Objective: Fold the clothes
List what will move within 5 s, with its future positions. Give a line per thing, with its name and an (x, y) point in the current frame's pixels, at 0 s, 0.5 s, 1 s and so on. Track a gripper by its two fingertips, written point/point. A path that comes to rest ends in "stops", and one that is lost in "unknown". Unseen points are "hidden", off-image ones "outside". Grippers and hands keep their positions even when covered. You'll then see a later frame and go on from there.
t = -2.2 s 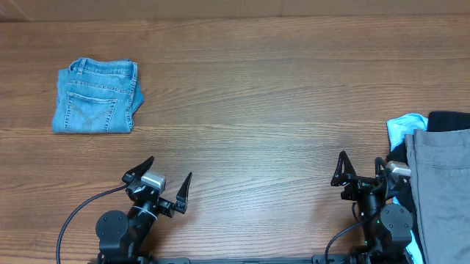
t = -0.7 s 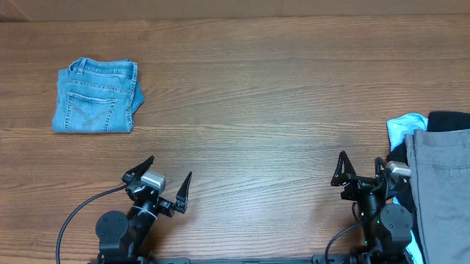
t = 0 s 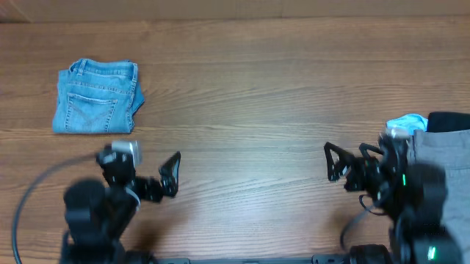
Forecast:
gray shorts: (445, 199) (445, 199) (445, 199) (445, 199) (445, 199) (449, 192) (401, 171) (317, 146) (316, 145) (286, 142) (257, 139)
robot's left gripper: (139, 147)/(178, 153) (153, 119)/(186, 114) (157, 120)/(189, 115) (159, 114)/(191, 110) (165, 113)/(195, 110) (166, 113)/(195, 110) (163, 105)/(193, 102) (123, 76)/(156, 72) (211, 96)/(211, 96) (234, 129)/(234, 129) (177, 127)/(177, 127)
robot's right gripper: (325, 144)/(359, 145) (335, 111)/(368, 126) (414, 119)/(439, 144) (403, 133)/(427, 154) (411, 146)/(416, 150) (433, 134)/(434, 134) (343, 67)/(344, 67) (233, 104)/(251, 103) (330, 61)/(350, 69) (354, 86)/(379, 97) (347, 83)/(376, 95)

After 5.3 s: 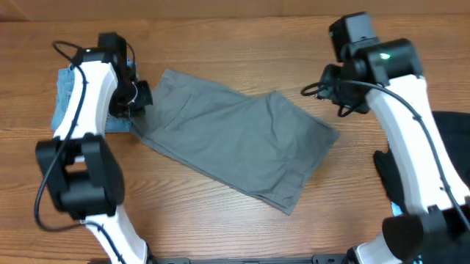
gray shorts: (239, 137) (239, 137) (239, 137) (241, 137) (248, 136) (265, 131) stops
folded blue jeans: (97, 97) (97, 97) (97, 97) (97, 97) (97, 97) (97, 97) (97, 97) (97, 97) (93, 97) (88, 98) (87, 99)
robot's left gripper: (144, 114)/(144, 113) (151, 109)/(153, 109) (161, 111)/(171, 111) (163, 128)/(178, 127) (173, 144)/(177, 144) (167, 153)/(173, 153) (153, 121)/(153, 121) (108, 111)/(108, 111) (105, 115)/(105, 115) (83, 109)/(84, 108) (141, 107)/(141, 107)
robot's right gripper: (325, 95)/(350, 103) (323, 133)/(325, 133) (345, 135)/(348, 137) (326, 126)/(336, 134) (331, 128)/(331, 128) (358, 114)/(368, 128) (359, 111)/(368, 122) (337, 119)/(338, 120) (331, 120)/(331, 121) (341, 124)/(341, 125) (339, 149)/(339, 149)

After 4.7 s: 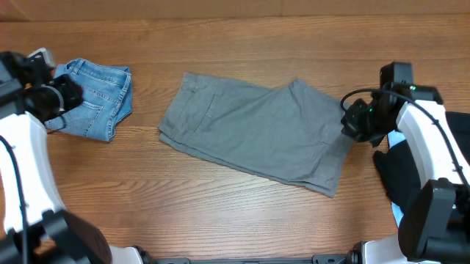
gray shorts: (263, 131) (262, 132) (260, 132) (254, 136) (248, 140) (252, 148) (254, 151) (254, 152) (254, 153) (254, 153) (252, 158)
robot's left gripper: (83, 91)/(85, 90) (159, 116)/(159, 115) (173, 130)/(173, 130) (144, 166)/(144, 166) (158, 156)/(158, 156) (166, 196)/(166, 196) (162, 159)/(162, 158) (168, 170)/(168, 170) (168, 200)/(168, 200) (136, 155)/(160, 147) (162, 170)/(163, 170)
robot's right gripper: (343, 131)/(343, 132) (336, 148)/(337, 148) (335, 148)/(335, 148) (337, 156)/(340, 158) (326, 151)/(326, 151) (325, 184)/(325, 185) (327, 191)/(327, 191) (328, 191)/(328, 191) (336, 188)/(336, 188) (331, 173)/(344, 182) (329, 173)/(342, 182)

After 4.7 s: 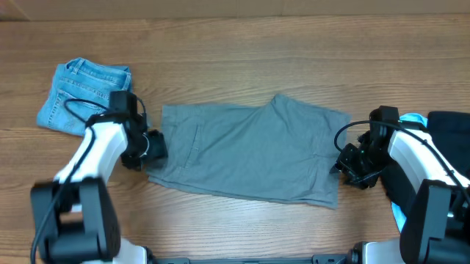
gray shorts: (254, 153) (251, 162) stops
robot's left gripper: (148, 162)/(167, 156) (158, 188)/(159, 187) (149, 180)/(159, 177) (135, 147)/(151, 142) stops
robot's right gripper: (330, 173)/(343, 183) (329, 173)/(342, 182) (329, 183)/(341, 192) (324, 193)/(332, 200) (326, 191)/(334, 198) (330, 194)/(331, 195) (335, 182)/(338, 185) (330, 191)/(340, 198) (329, 193)/(332, 195) (332, 184)/(333, 184) (326, 194)/(334, 201)

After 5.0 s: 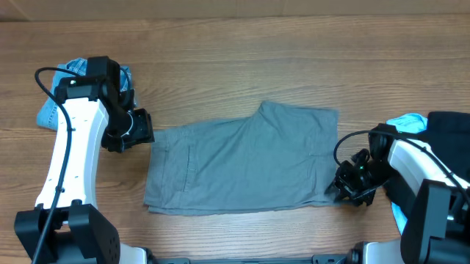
robot's left gripper: (133, 146)/(154, 140) (133, 146)/(154, 140) (133, 144)/(154, 138) (132, 145)/(154, 139) (132, 145)/(154, 139) (132, 145)/(154, 138) (132, 145)/(154, 139) (132, 144)/(155, 138) (133, 148)/(155, 142) (142, 172)/(162, 164) (154, 198)/(168, 190)
robot's right gripper: (326, 194)/(334, 201) (332, 195)/(342, 203) (327, 193)/(332, 198) (326, 188)/(329, 191) (325, 190)/(333, 198) (327, 196)/(327, 196) (326, 192)/(330, 195) (323, 189)/(331, 196) (327, 190)/(327, 190) (329, 169)/(329, 169) (329, 166)/(329, 166)

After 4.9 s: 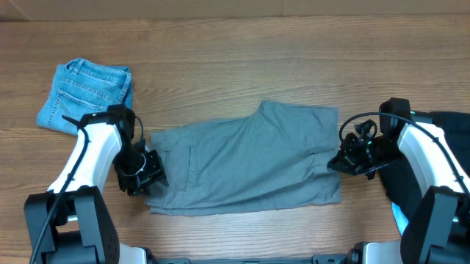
gray shorts: (249, 163) (249, 163) (249, 163) (248, 163) (247, 161) (243, 155) (239, 145) (234, 134) (234, 134) (234, 134) (241, 139)
robot's left gripper: (151, 194)/(167, 185) (162, 199)/(168, 194) (143, 205)/(160, 190) (157, 199)/(157, 199) (142, 170)/(142, 169) (133, 157)/(133, 157) (117, 139)/(117, 139) (86, 82)/(99, 66) (97, 106)/(106, 100) (131, 142)/(137, 140) (129, 142)/(137, 139)
robot's right gripper: (329, 166)/(329, 166) (329, 165)/(329, 165) (329, 166)/(329, 166) (329, 166)/(329, 166) (333, 162)/(333, 162) (347, 158)/(347, 158) (358, 123)/(358, 123) (335, 26)/(345, 50) (341, 102)/(357, 115) (323, 181)/(343, 196) (338, 207)/(338, 207)

